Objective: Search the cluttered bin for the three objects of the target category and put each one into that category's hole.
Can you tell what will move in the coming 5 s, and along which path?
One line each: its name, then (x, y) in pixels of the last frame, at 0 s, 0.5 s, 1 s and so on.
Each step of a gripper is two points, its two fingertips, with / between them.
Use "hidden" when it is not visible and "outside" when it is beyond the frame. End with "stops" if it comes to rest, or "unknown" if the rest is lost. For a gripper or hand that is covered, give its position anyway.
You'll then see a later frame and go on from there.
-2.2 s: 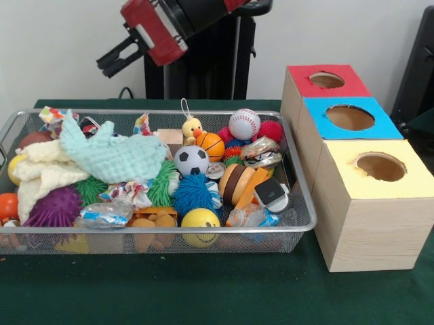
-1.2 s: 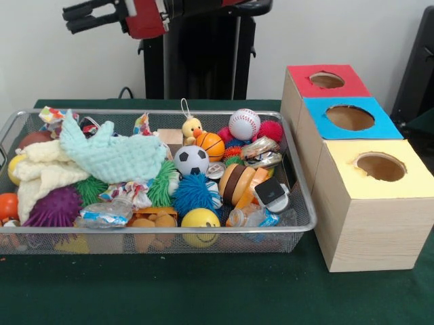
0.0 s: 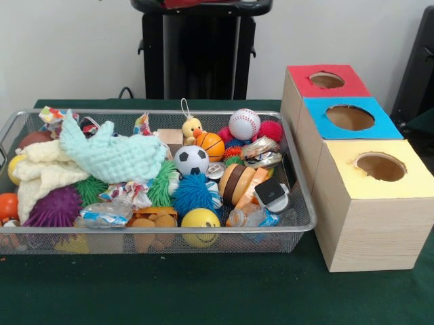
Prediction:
gripper: outside (150, 14)/(150, 14) (138, 20)/(138, 20) (127, 35)/(127, 35) (122, 50)/(122, 50) (121, 64)/(121, 64) (122, 77)/(122, 77) (125, 99)/(125, 99) (130, 115)/(130, 115) (139, 137)/(139, 137) (133, 137)/(133, 137)

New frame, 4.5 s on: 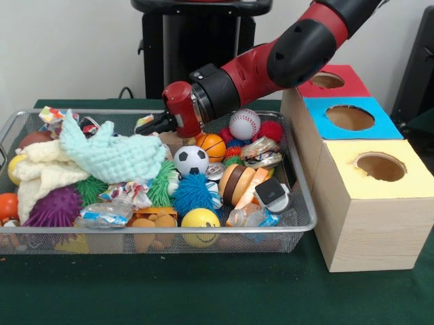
gripper: (139, 137)/(139, 137) (133, 137)/(133, 137) (131, 137)/(131, 137) (134, 135)/(134, 135) (135, 121)/(135, 121) (137, 93)/(137, 93) (140, 66)/(140, 66) (148, 65)/(148, 65) (161, 81)/(161, 81) (172, 91)/(172, 91) (172, 114)/(172, 114)

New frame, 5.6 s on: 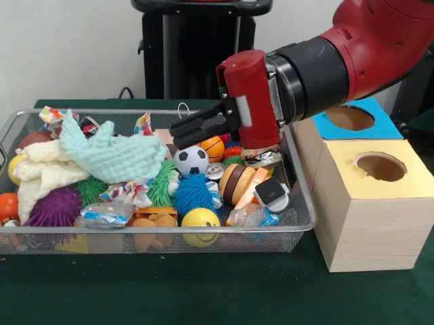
gripper: (176, 135)/(176, 135) (182, 145)/(182, 145) (183, 156)/(183, 156) (177, 171)/(177, 171) (177, 176)/(177, 176) (172, 165)/(172, 165) (163, 156)/(163, 156) (150, 152)/(150, 152) (149, 152)/(149, 152) (154, 144)/(154, 144) (153, 127)/(153, 127)

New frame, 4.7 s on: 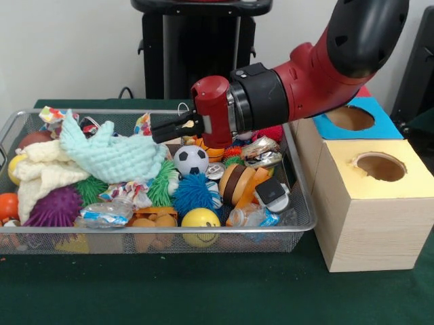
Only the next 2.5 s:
gripper: (154, 136)/(154, 136) (149, 122)/(149, 122) (142, 112)/(142, 112) (143, 91)/(143, 91) (159, 94)/(159, 94) (152, 101)/(152, 101)

